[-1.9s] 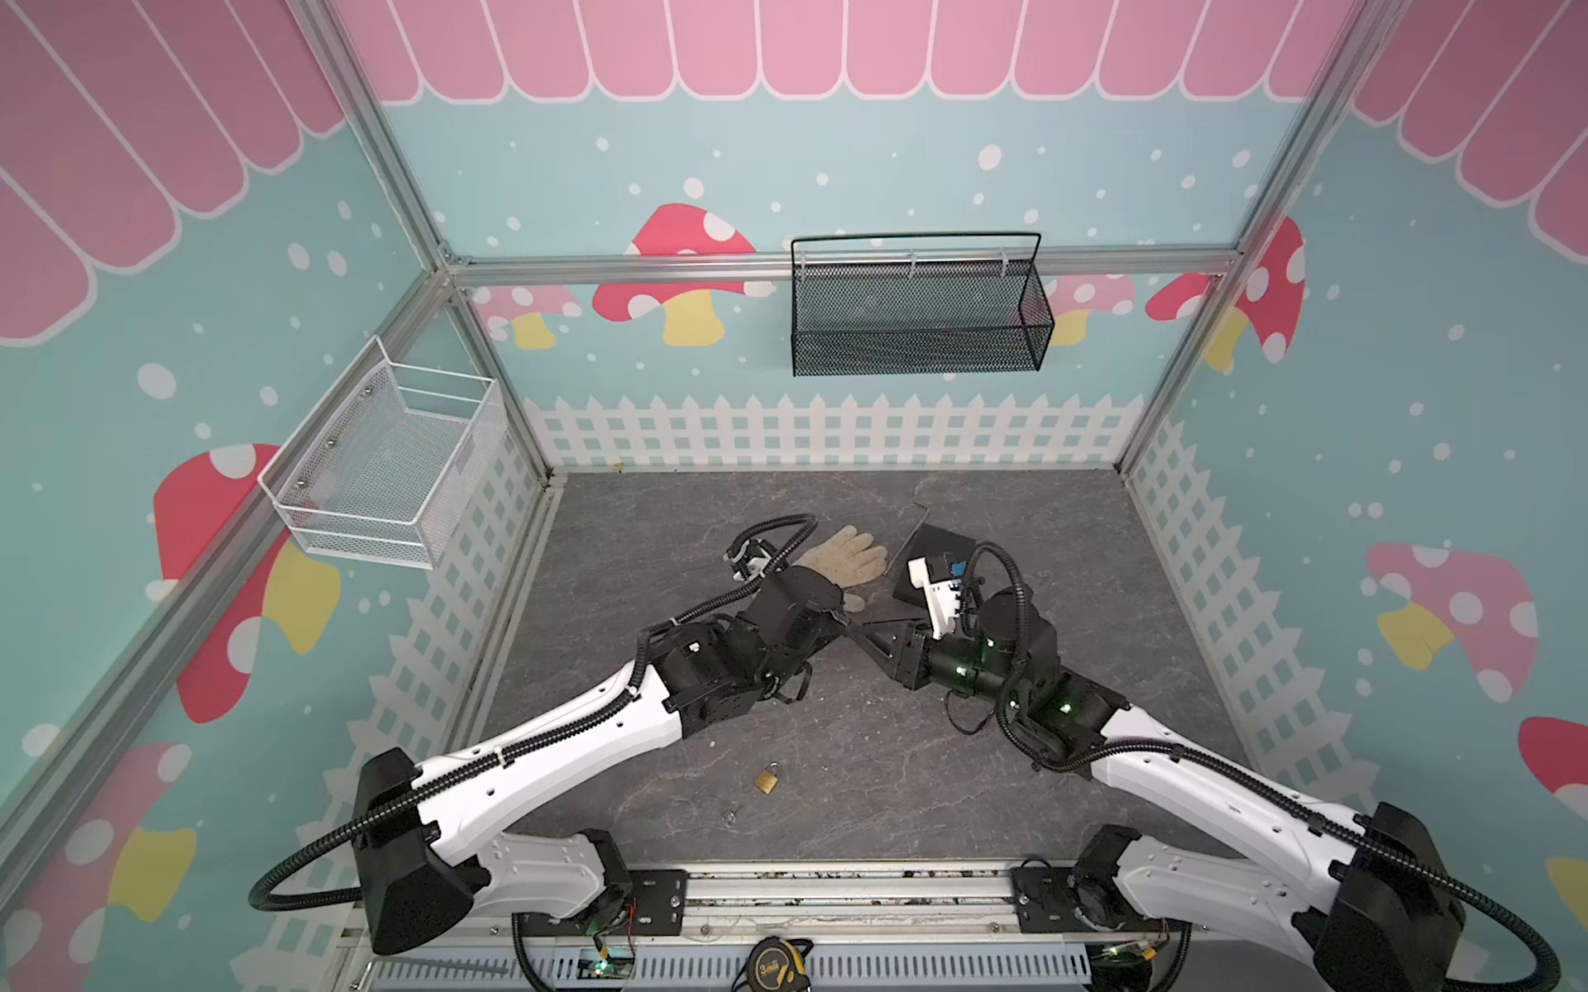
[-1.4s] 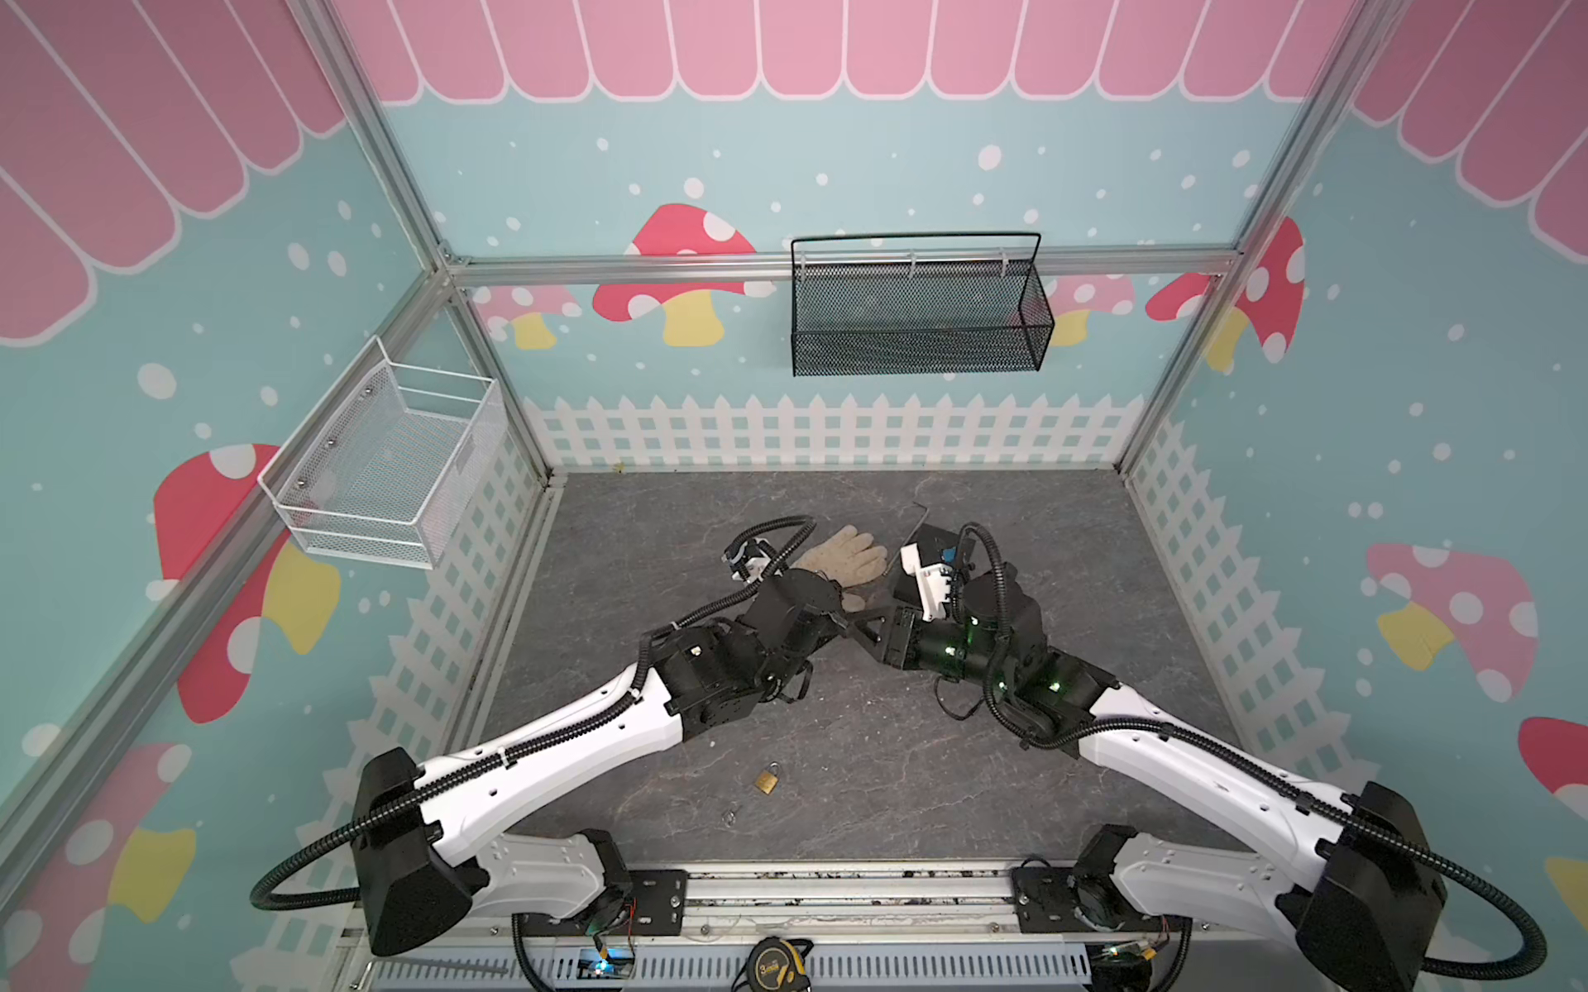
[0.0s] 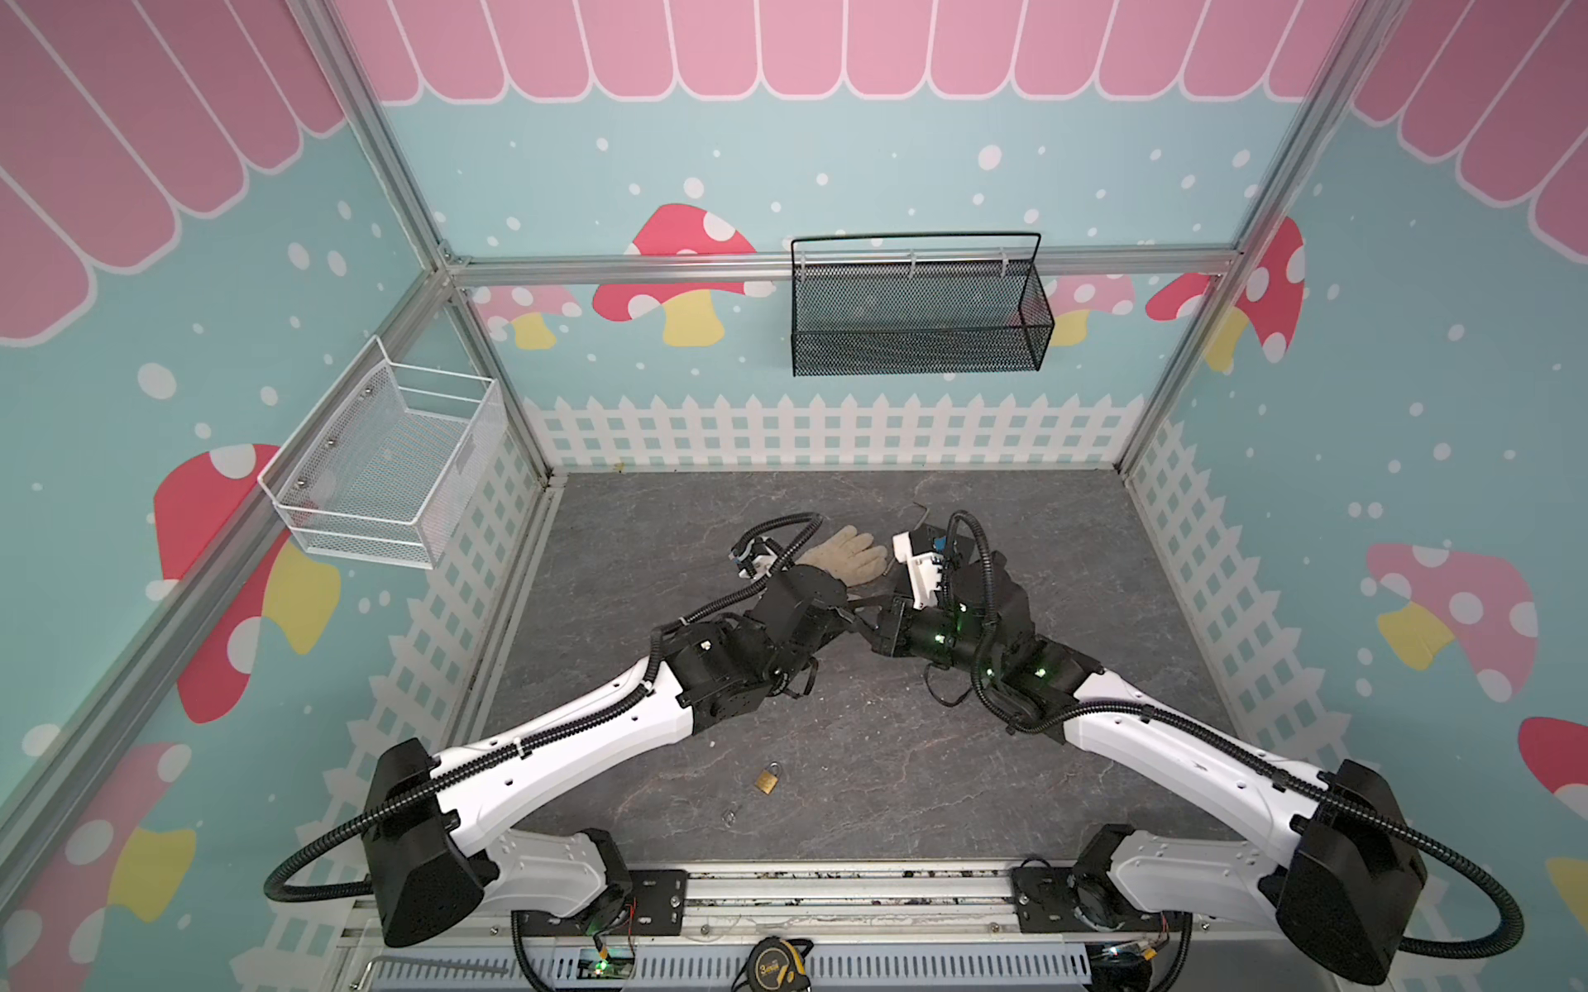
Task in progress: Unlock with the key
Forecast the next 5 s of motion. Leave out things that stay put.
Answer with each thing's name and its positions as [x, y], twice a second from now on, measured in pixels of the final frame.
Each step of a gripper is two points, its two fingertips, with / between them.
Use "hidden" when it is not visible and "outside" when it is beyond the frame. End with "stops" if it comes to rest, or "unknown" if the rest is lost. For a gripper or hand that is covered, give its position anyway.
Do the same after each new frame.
robot's left gripper: [829, 597]/[840, 588] [827, 600]/[837, 591] [835, 588]/[842, 578] [840, 585]/[847, 575] [841, 584]/[848, 574] [845, 584]/[853, 574] [844, 587]/[852, 577] [849, 581]/[855, 571] [874, 558]/[875, 558] [844, 541]/[874, 521] [864, 559]/[901, 549]
robot's right gripper: [841, 608]/[843, 608] [839, 611]/[840, 611] [844, 597]/[845, 597] [850, 594]/[850, 595] [851, 593]/[852, 594] [849, 597]/[854, 600] [851, 599]/[853, 600] [854, 594]/[854, 595] [857, 605]/[858, 606] [876, 577]/[877, 577] [872, 584]/[873, 584]

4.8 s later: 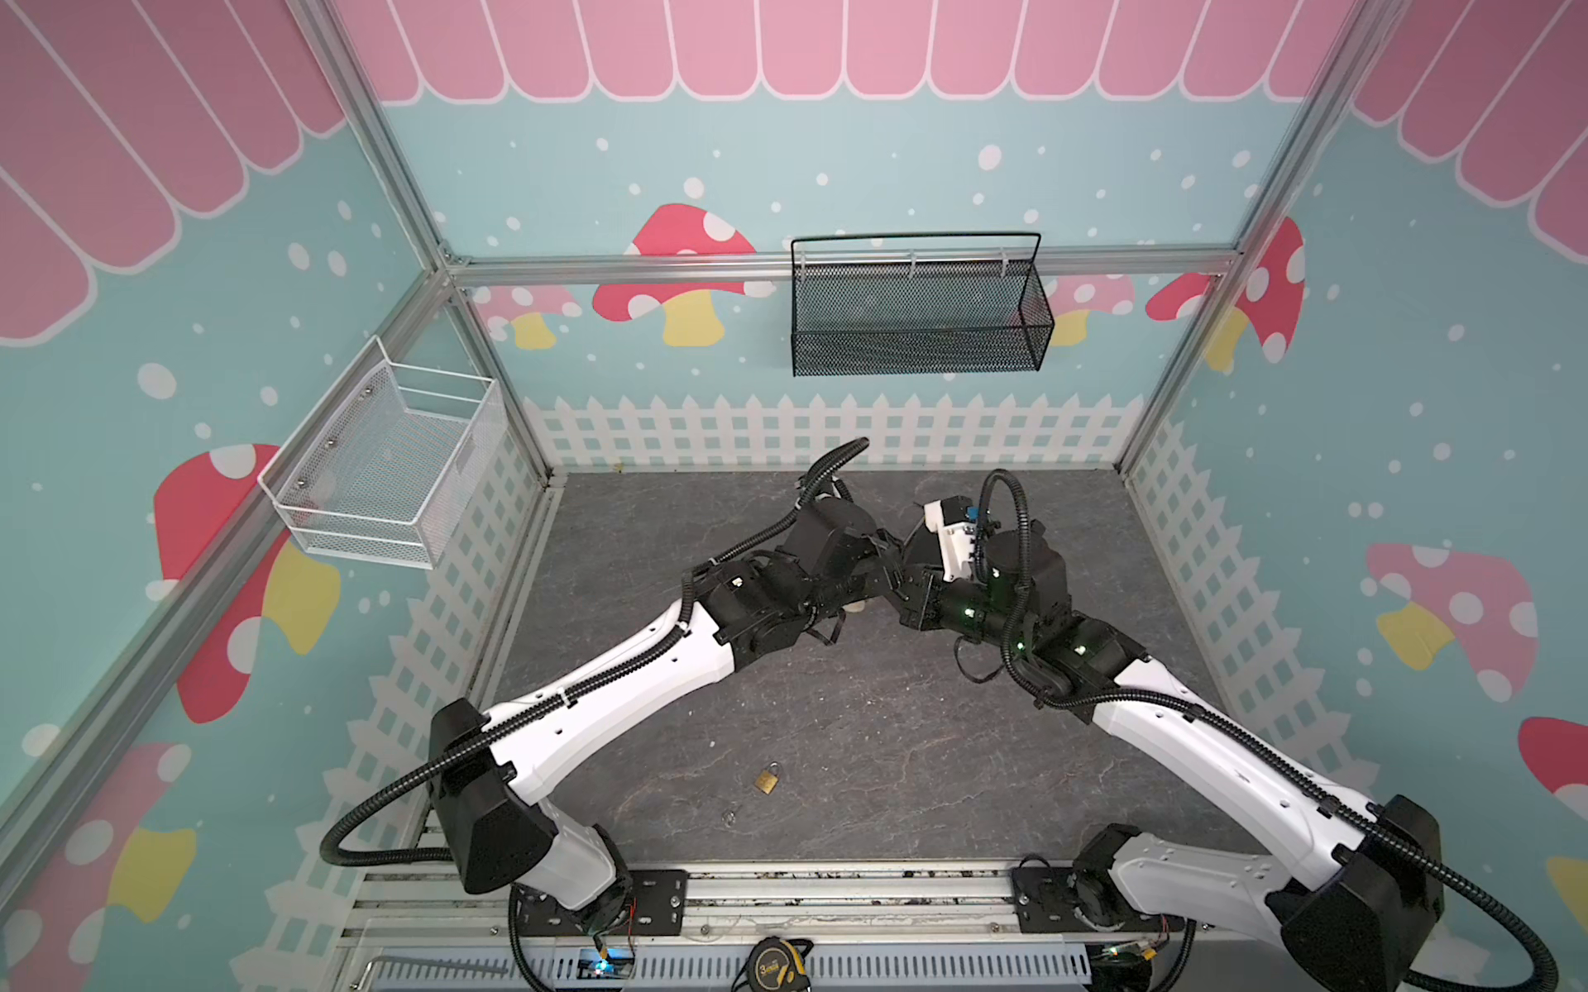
robot's left gripper: [862, 559]/[901, 546] [859, 564]/[890, 555] [866, 569]/[885, 561] [868, 566]/[881, 558] [873, 567]/[885, 559] [876, 561]/[887, 552] [874, 565]/[885, 555] [861, 570]/[874, 561] stops

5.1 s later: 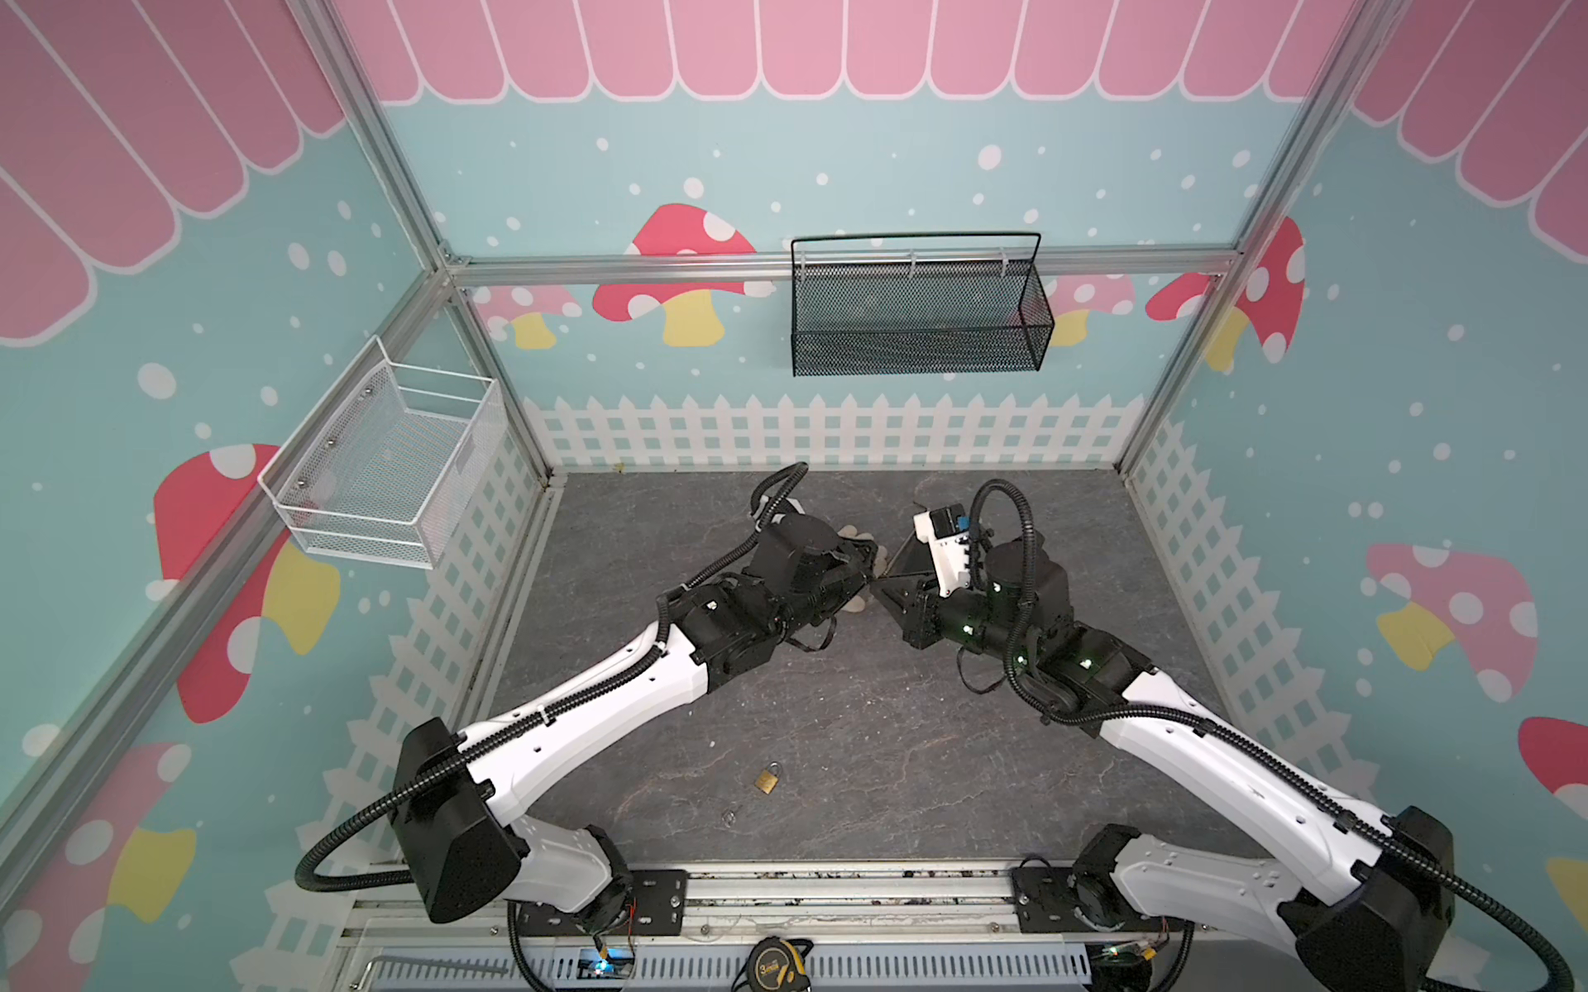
small dark padlock: hidden hidden hidden hidden hidden hidden hidden hidden hidden [883, 556] [850, 561]
robot's left gripper: [861, 561]/[872, 550] [857, 554]/[868, 543] [857, 553]/[868, 542] [859, 554]/[870, 542] [860, 553]/[870, 542] [859, 560]/[875, 543] [860, 562]/[877, 546] [866, 556]/[877, 544] [875, 544]/[886, 535] [886, 538]/[897, 529] [850, 546]/[865, 540]

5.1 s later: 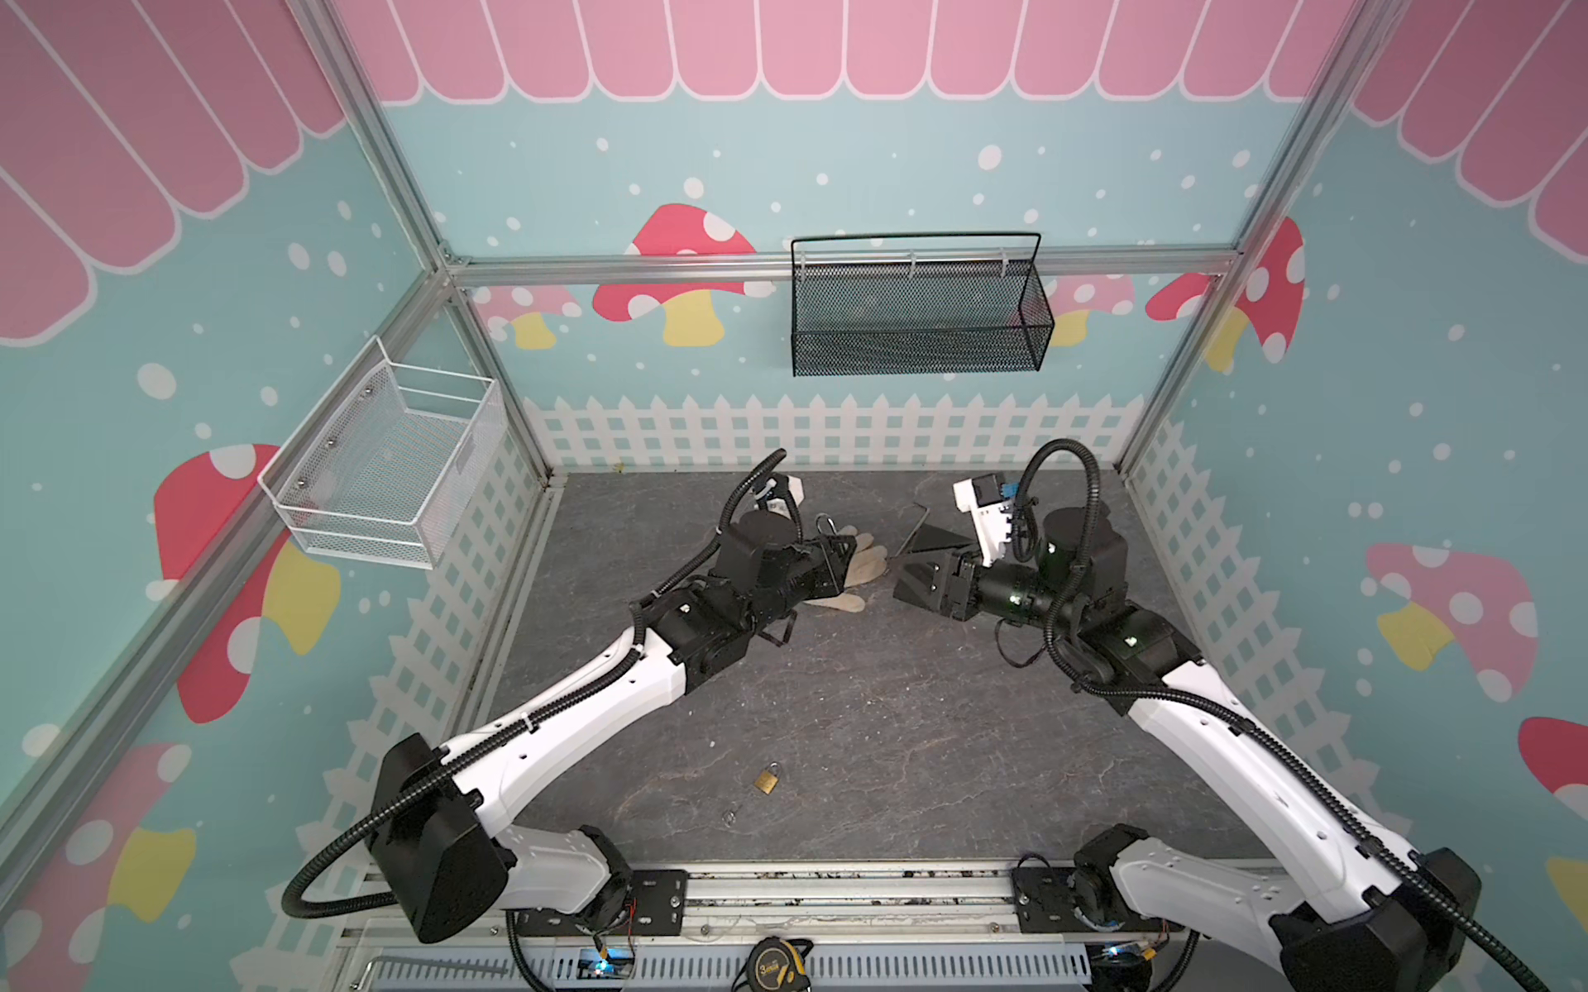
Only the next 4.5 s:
robot's left gripper: [836, 546]/[852, 543] [844, 571]/[859, 580] [858, 571]/[873, 583] [858, 572]/[872, 584] [849, 571]/[864, 581] [781, 654]/[797, 656] [761, 671]/[777, 670] [756, 669]/[779, 666] [718, 646]/[749, 634] [644, 659]/[696, 625]
robot's right gripper: [891, 562]/[907, 557] [851, 555]/[881, 543] [852, 544]/[889, 531] [863, 548]/[901, 530] [893, 568]/[933, 550] [899, 634]/[937, 622] [893, 633]/[930, 621] [885, 635]/[921, 622] [823, 687]/[857, 664] [741, 797]/[771, 768]

